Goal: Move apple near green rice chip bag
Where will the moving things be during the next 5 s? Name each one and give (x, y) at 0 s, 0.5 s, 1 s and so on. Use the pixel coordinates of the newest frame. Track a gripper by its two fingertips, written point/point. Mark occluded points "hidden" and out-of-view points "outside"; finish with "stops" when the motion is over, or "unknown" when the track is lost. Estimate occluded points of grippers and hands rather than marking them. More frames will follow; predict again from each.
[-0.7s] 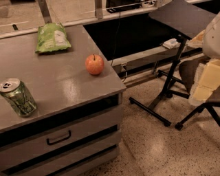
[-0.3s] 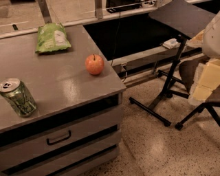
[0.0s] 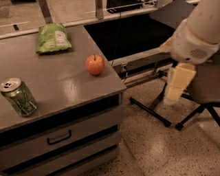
robot gripper with yellow fingers: (168, 102)/(160, 48) (133, 101)/(122, 55) (121, 101)/(110, 57) (122, 97)/(114, 52) (121, 85)/(120, 41) (115, 75)/(120, 38) (107, 75)/(112, 44) (101, 74)/(103, 46) (95, 74)/(96, 46) (90, 73)/(90, 51) (90, 73)/(90, 57)

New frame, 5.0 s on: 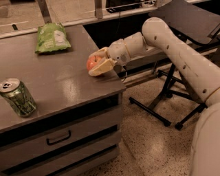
red apple: (96, 66) (96, 62) (95, 54) (94, 46) (92, 41) (91, 37) (86, 35) (80, 32) (77, 32) (79, 37) (80, 40)
robot gripper with yellow fingers: (90, 73)/(90, 57) (90, 69)/(89, 53) (89, 61)/(89, 46) (87, 53)/(87, 39) (84, 46)/(87, 33) (82, 42)/(86, 30) (78, 39)/(82, 27) (71, 35)/(76, 24) (68, 34)/(73, 24) (70, 39)/(74, 30) (71, 43)/(75, 34)

